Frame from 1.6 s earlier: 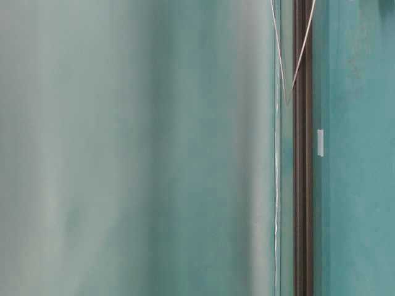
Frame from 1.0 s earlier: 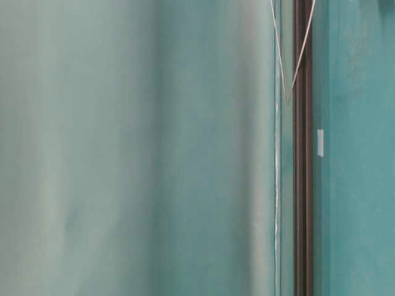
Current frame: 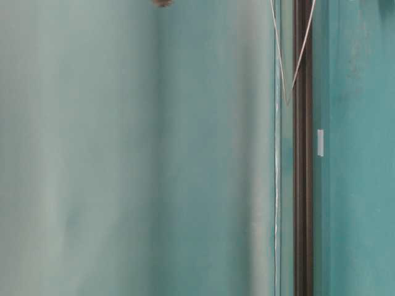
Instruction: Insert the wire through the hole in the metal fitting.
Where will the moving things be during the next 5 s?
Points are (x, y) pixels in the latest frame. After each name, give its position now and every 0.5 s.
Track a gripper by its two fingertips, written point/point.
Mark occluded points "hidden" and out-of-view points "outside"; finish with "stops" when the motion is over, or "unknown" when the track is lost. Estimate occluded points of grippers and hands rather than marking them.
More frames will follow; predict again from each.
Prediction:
thin white wire: (301, 58) (301, 58) (301, 58) (301, 58) (301, 58) (301, 58) (301, 58) (301, 58) (301, 58) (301, 58) (309, 60)
right gripper: (159, 4)/(165, 5) (219, 21)/(231, 16) (278, 38)/(298, 27) (314, 55)/(338, 41) (342, 66)/(369, 54) (367, 71)/(387, 61) (389, 75)/(394, 64) (389, 75)/(394, 65) (391, 75)/(394, 67) (393, 74)/(394, 70) (387, 72)/(388, 71)
left gripper: outside outside (270, 289)/(278, 291) (286, 286)/(293, 289) (294, 283)/(302, 286) stops

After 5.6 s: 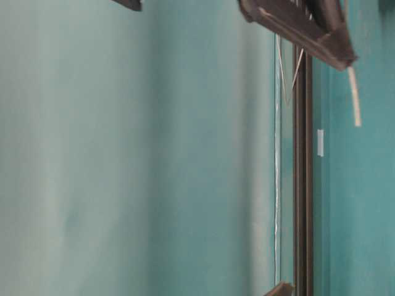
thin white wire: (351, 73) (296, 68) (298, 53) (314, 37) (364, 24) (335, 43) (302, 58) stops
right gripper: (345, 67)/(351, 64) (288, 57)/(293, 54) (289, 21)/(295, 20) outside outside outside outside outside outside outside outside
left gripper: (283, 282)/(291, 286) (258, 290)/(266, 292) outside outside (325, 290)/(335, 292) (347, 280)/(357, 283) (365, 269)/(376, 272) (371, 261)/(383, 264) (376, 253)/(388, 256) (381, 245)/(392, 248) (382, 245)/(393, 248)

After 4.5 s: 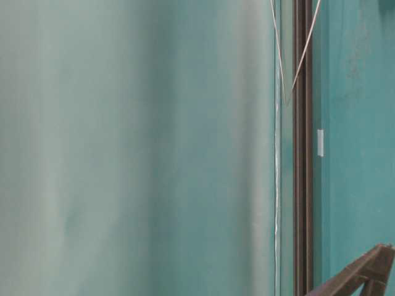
right gripper: outside outside (394, 30)/(394, 27) (394, 34)/(394, 32) (394, 45)/(394, 43) (394, 66)/(394, 63) (394, 84)/(394, 81) (394, 97)/(394, 95) (394, 109)/(394, 107) stops
left gripper: (381, 245)/(392, 248) (382, 245)/(393, 248) (383, 245)/(394, 248) (384, 244)/(394, 247) (386, 242)/(394, 245) (388, 238)/(394, 241) (387, 235)/(394, 238) (386, 227)/(394, 231) (390, 214)/(394, 217) (394, 204)/(394, 209) (394, 195)/(394, 208)

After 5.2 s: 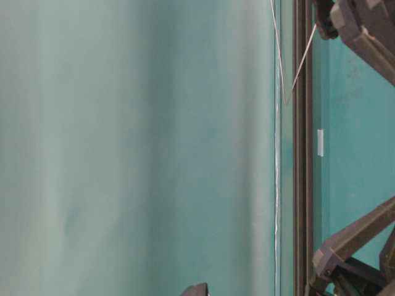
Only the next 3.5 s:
left gripper: (394, 192)/(394, 210) (394, 207)/(394, 214) (394, 215)/(394, 219) (394, 205)/(394, 217) (394, 204)/(394, 216) (394, 206)/(394, 211) (394, 219)/(394, 223) (394, 235)/(394, 239)

